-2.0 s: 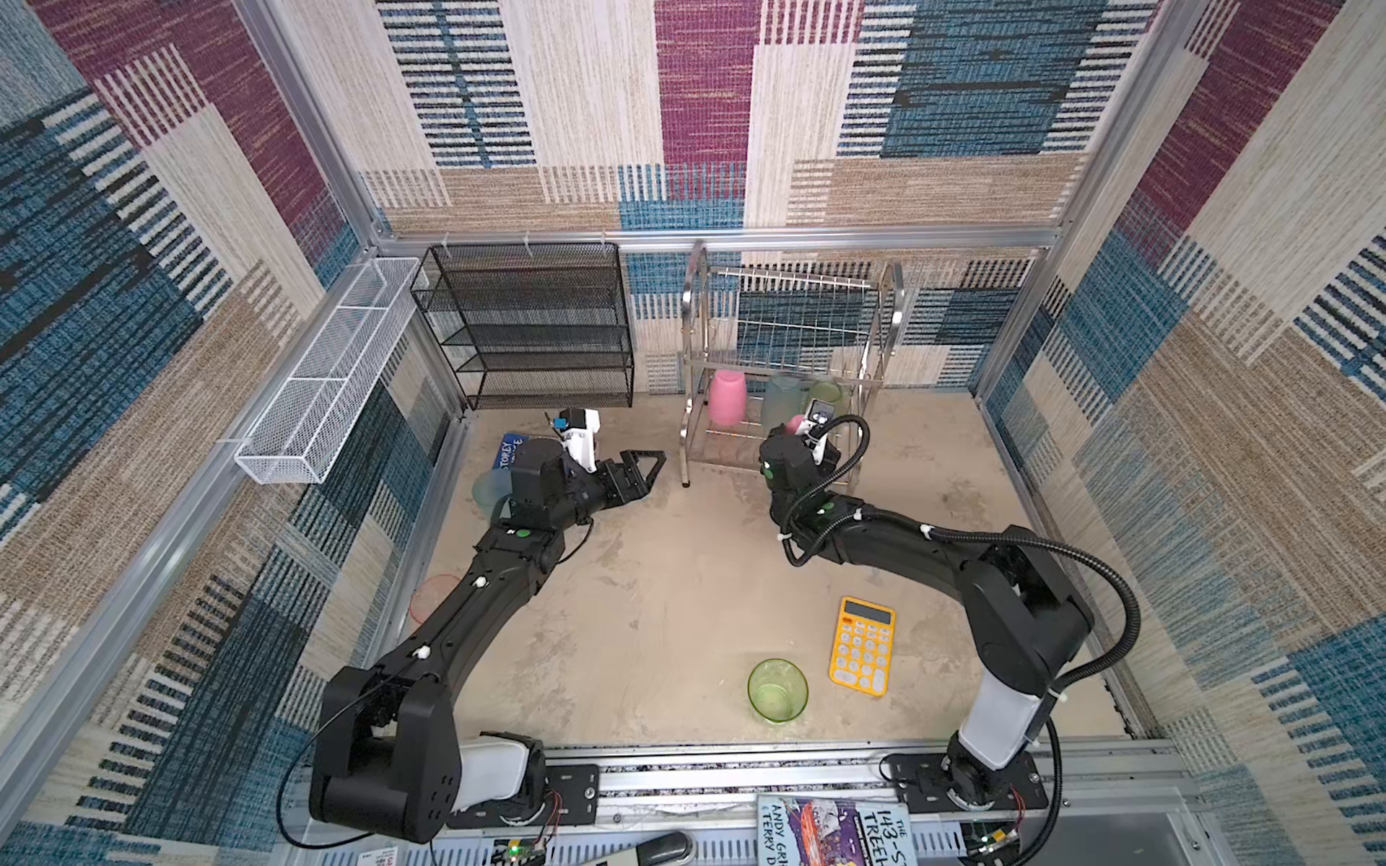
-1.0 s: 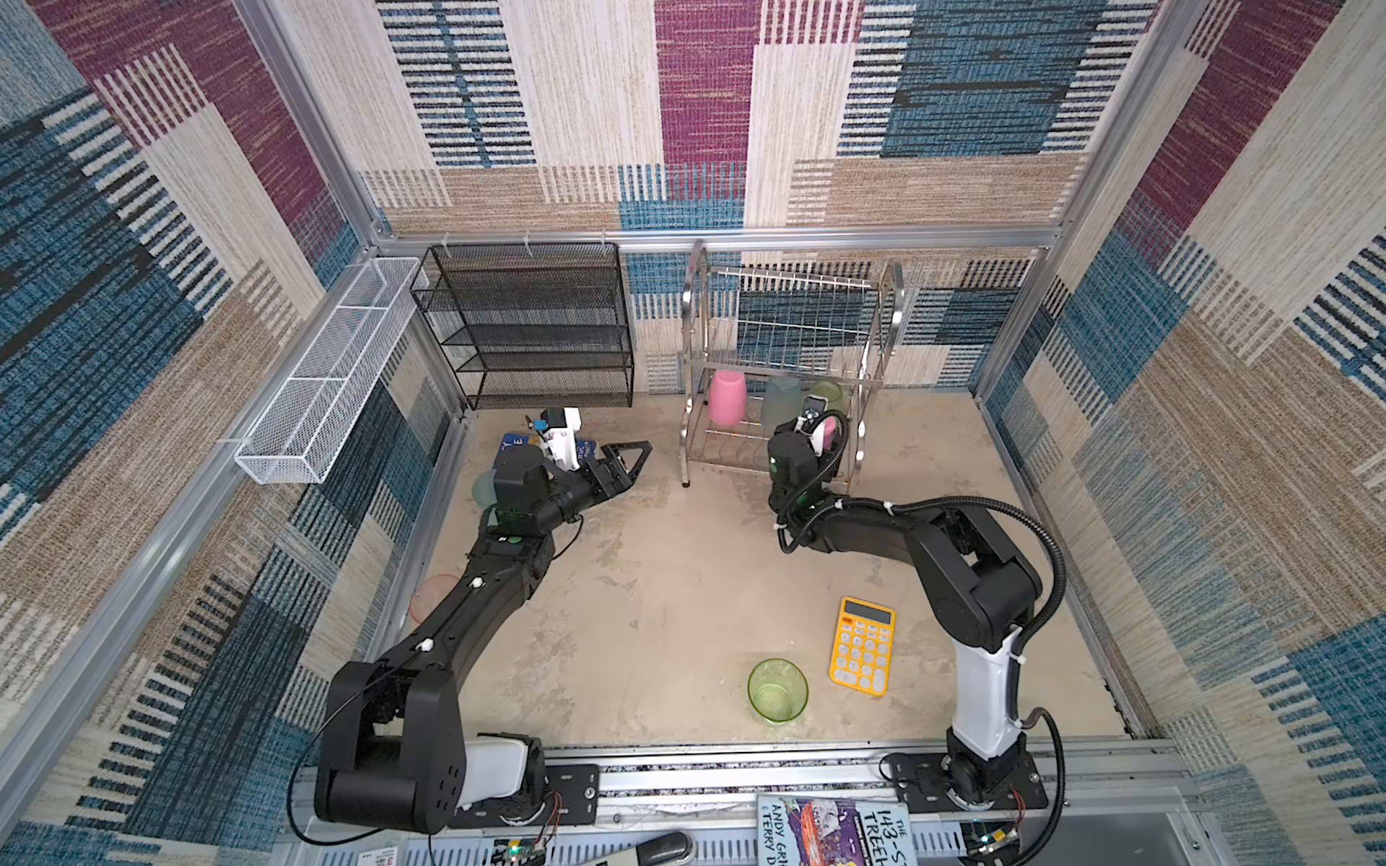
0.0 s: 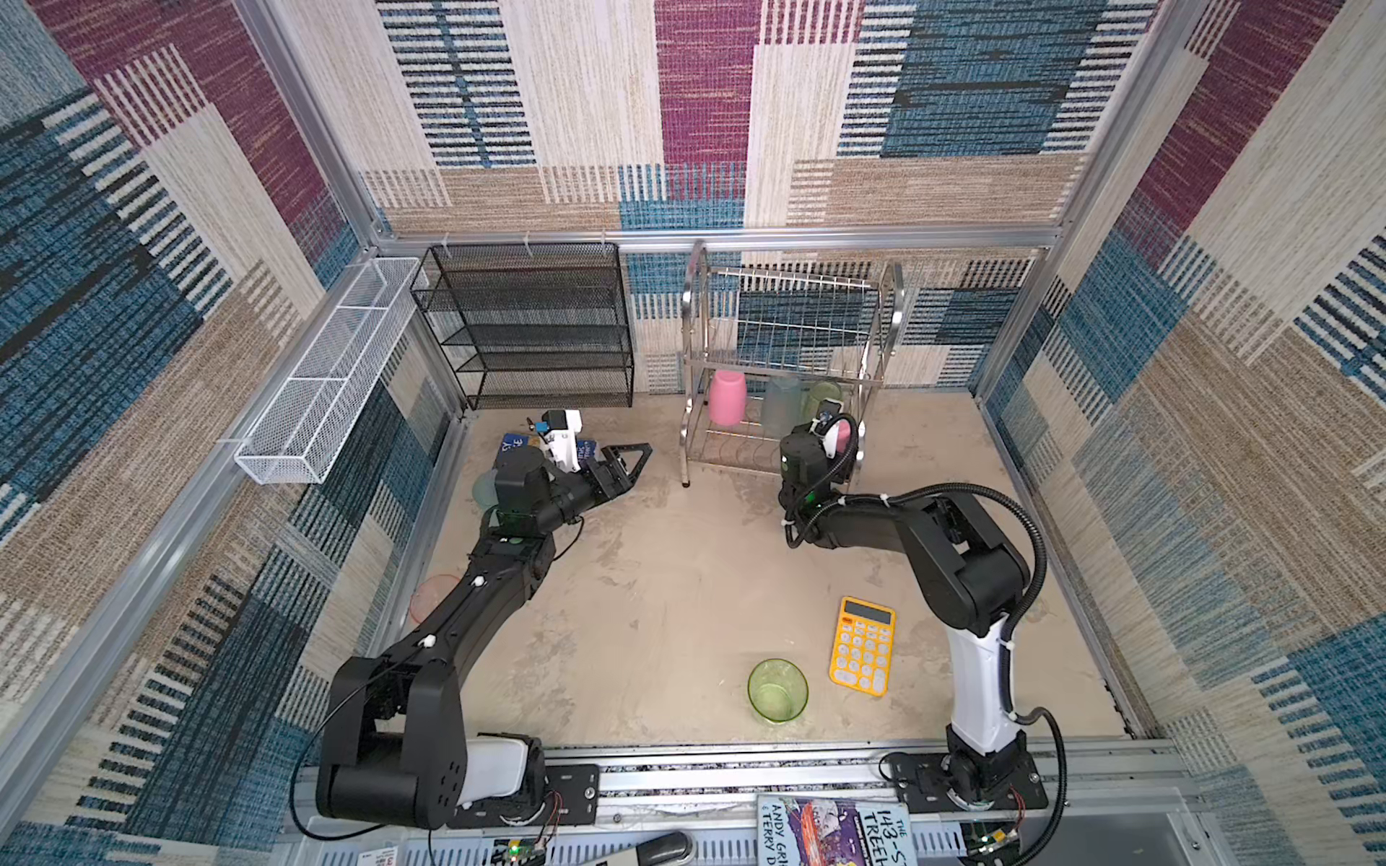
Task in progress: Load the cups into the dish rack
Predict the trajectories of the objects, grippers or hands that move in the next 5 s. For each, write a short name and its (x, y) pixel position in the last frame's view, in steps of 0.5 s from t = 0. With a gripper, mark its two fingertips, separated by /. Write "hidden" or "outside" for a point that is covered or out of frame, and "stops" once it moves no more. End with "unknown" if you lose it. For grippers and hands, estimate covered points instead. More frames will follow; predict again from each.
robot's left gripper: (623, 462)/(649, 448) (624, 464)/(649, 450) (623, 465)/(648, 450) (623, 465)/(648, 451) (623, 464)/(648, 450) (622, 463)/(646, 449) (614, 462)/(638, 448) (608, 468)/(634, 452) (653, 499)/(696, 496) (678, 535)/(723, 551) (730, 608)/(758, 642)
robot's right gripper: (817, 423)/(853, 434) (817, 425)/(852, 437) (815, 423)/(852, 438) (811, 426)/(854, 441) (806, 423)/(854, 439) (798, 431)/(849, 444) (794, 445)/(848, 457) (793, 490)/(850, 497) (786, 522)/(840, 522) (810, 527)/(857, 533) (811, 527)/(851, 535)

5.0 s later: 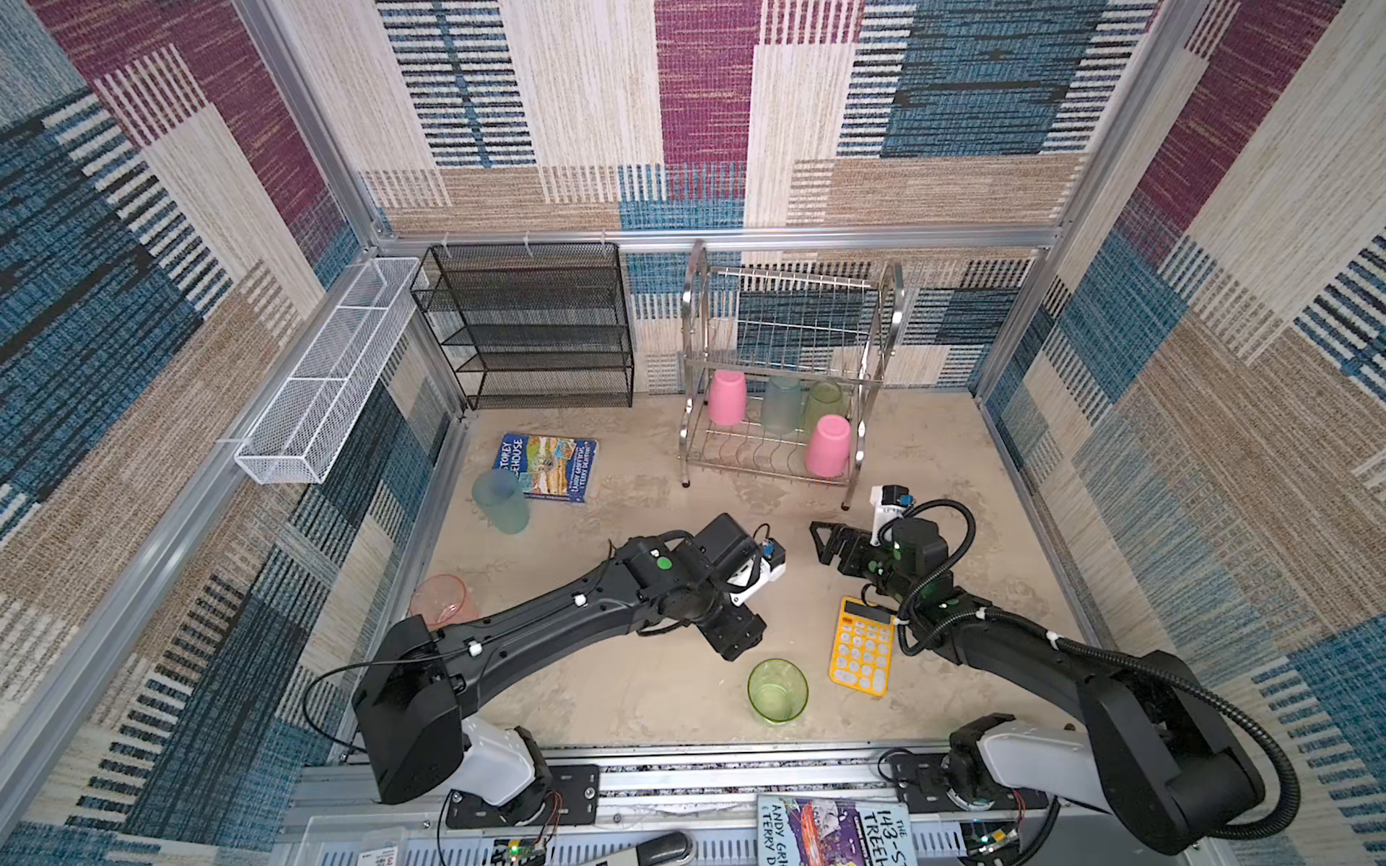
green translucent cup: (777, 691) (777, 691) (777, 691) (775, 689) (771, 675) (767, 652) (748, 564) (722, 520) (695, 492) (686, 463) (706, 463)
robot's left gripper: (730, 608)/(758, 642) (749, 654)/(767, 685) (755, 658)/(767, 680) (760, 662)/(765, 672) (763, 660)/(765, 662) (757, 638)/(759, 641) (726, 547)/(729, 549) (689, 494)/(692, 495) (667, 487)/(670, 487) (659, 467)/(662, 466) (681, 464)/(683, 463)
robot's right gripper: (811, 527)/(851, 535) (815, 526)/(853, 538) (819, 525)/(856, 537) (823, 522)/(860, 535) (829, 520)/(868, 534) (830, 522)/(869, 537) (835, 525)/(873, 540) (795, 504)/(833, 518) (770, 477)/(789, 511) (767, 449)/(765, 496) (757, 436)/(749, 485)

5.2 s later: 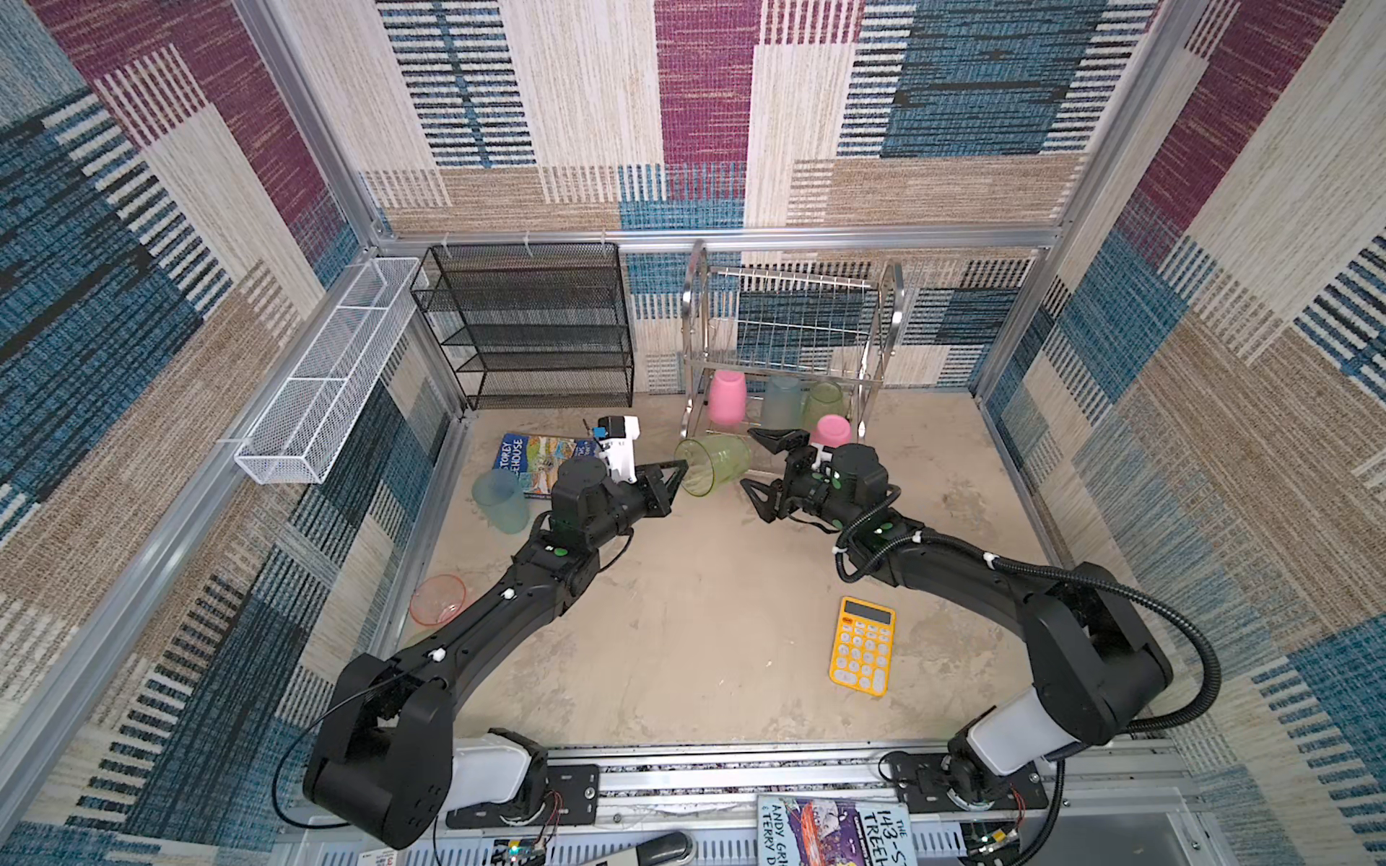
green translucent cup: (713, 463) (718, 463) (719, 463) (720, 462) (723, 457) (732, 450) (748, 444) (767, 441) (777, 439) stops
robot's left gripper: (684, 465)/(686, 464) (688, 467)/(691, 467) (690, 465)/(692, 465) (689, 464)/(693, 463) (682, 463)/(700, 461) (668, 464)/(697, 460) (647, 462)/(681, 455) (637, 448)/(675, 446) stops
robot's right gripper: (749, 432)/(742, 480) (740, 419)/(732, 467) (731, 426)/(726, 473) (730, 432)/(726, 469) (737, 432)/(735, 466) (748, 420)/(750, 453) (766, 415)/(776, 445) (778, 408)/(799, 433) stops

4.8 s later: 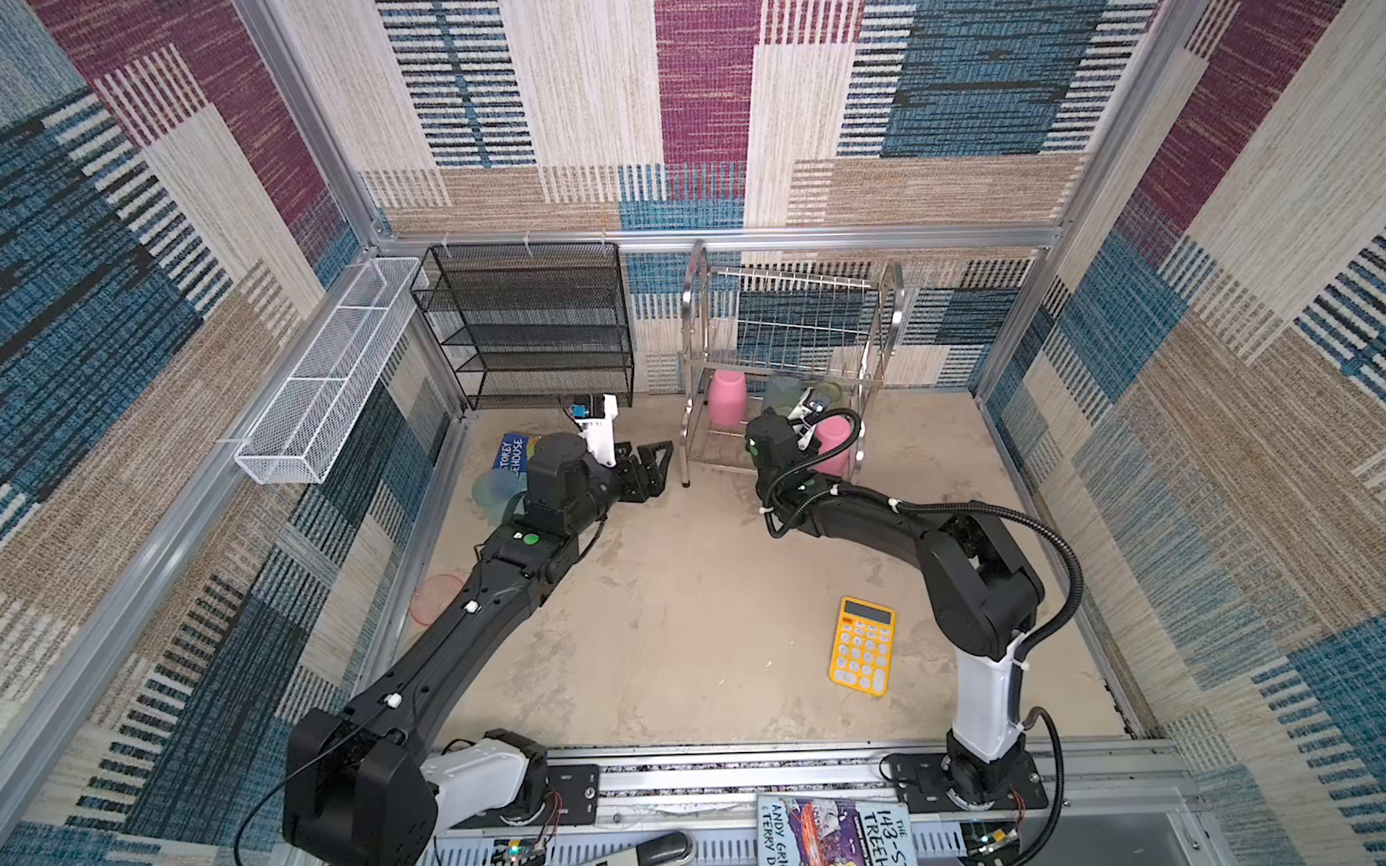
robot's left gripper: (631, 445)/(671, 446) (630, 446)/(670, 446) (631, 447)/(670, 447) (628, 446)/(667, 445) (625, 446)/(665, 444) (622, 446)/(660, 443) (618, 449)/(657, 445) (605, 459)/(648, 456) (555, 457)/(603, 458) (520, 476)/(564, 477) (499, 484)/(537, 483)
robot's right gripper: (770, 410)/(801, 427) (770, 412)/(801, 429) (771, 419)/(802, 435) (764, 421)/(804, 440) (756, 420)/(802, 439) (752, 425)/(801, 442) (746, 439)/(799, 453) (739, 495)/(795, 495) (716, 544)/(762, 514) (702, 568)/(739, 528) (698, 572)/(733, 532)

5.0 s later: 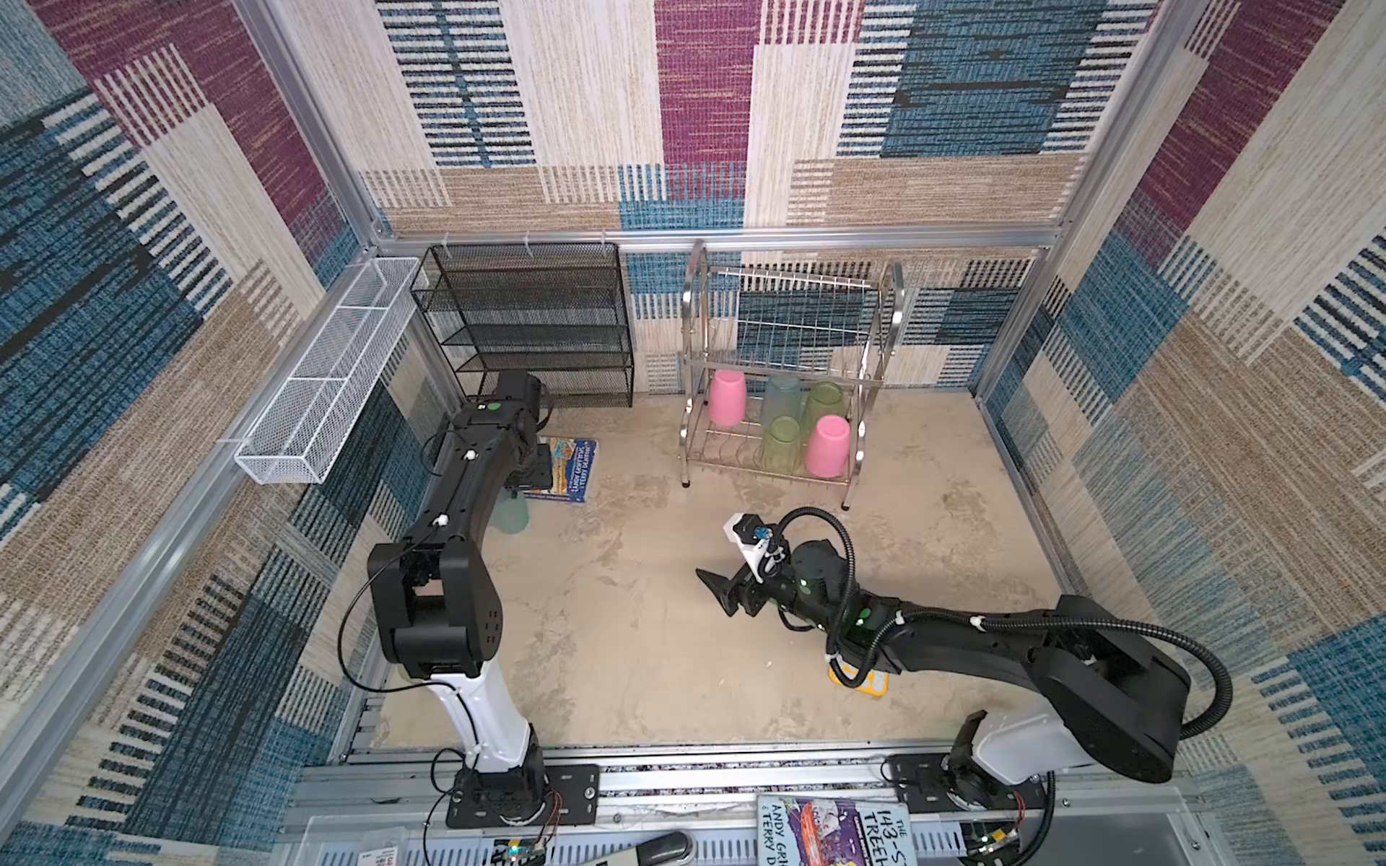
teal translucent cup: (502, 500) (502, 500) (502, 500) (502, 500) (496, 500) (515, 506) (572, 521) (629, 519) (667, 506) (683, 495) (693, 486)
robot's left gripper: (499, 484)/(537, 483) (507, 490)/(537, 489) (510, 488)/(529, 488) (513, 492)/(525, 492) (514, 492)/(518, 492) (530, 497)/(534, 497) (595, 511)/(599, 511) (638, 508)/(641, 507) (662, 493)/(665, 492) (669, 485)/(671, 483) (676, 474)/(676, 472)
robot's right gripper: (698, 572)/(733, 532) (696, 577)/(730, 536) (695, 576)/(729, 536) (695, 578)/(729, 539) (694, 578)/(729, 539) (695, 575)/(730, 537) (696, 569)/(733, 534) (693, 547)/(735, 525) (696, 507)/(742, 512) (723, 477)/(751, 509) (725, 460)/(735, 504)

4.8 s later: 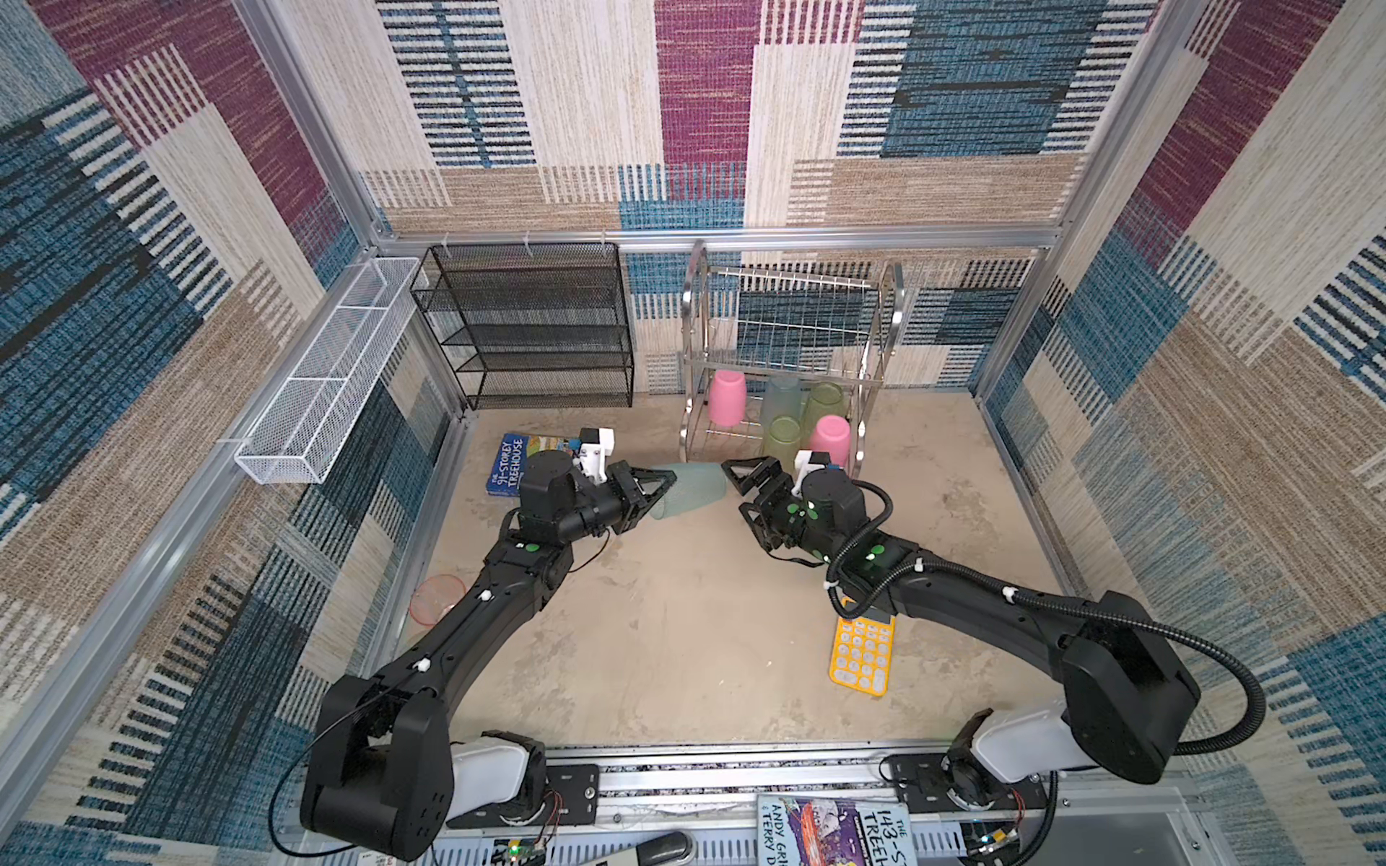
teal translucent cup: (691, 489) (695, 481) (693, 478) (692, 477) (691, 476) (692, 476) (695, 476) (719, 484) (733, 479) (739, 464) (726, 450)
robot's left gripper: (673, 477)/(674, 475) (677, 471)/(677, 469) (677, 469)/(677, 467) (678, 469)/(678, 467) (678, 468)/(678, 466) (677, 469)/(677, 466) (672, 483)/(677, 465) (632, 491)/(661, 465) (591, 464)/(642, 449) (584, 465)/(641, 470) (584, 477)/(641, 486)
robot's right gripper: (726, 464)/(741, 505) (716, 451)/(723, 497) (708, 446)/(714, 489) (706, 441)/(711, 480) (702, 441)/(708, 477) (700, 446)/(706, 477) (707, 442)/(714, 473) (731, 450)/(749, 476) (745, 450)/(777, 465) (730, 443)/(769, 447) (712, 431)/(752, 430)

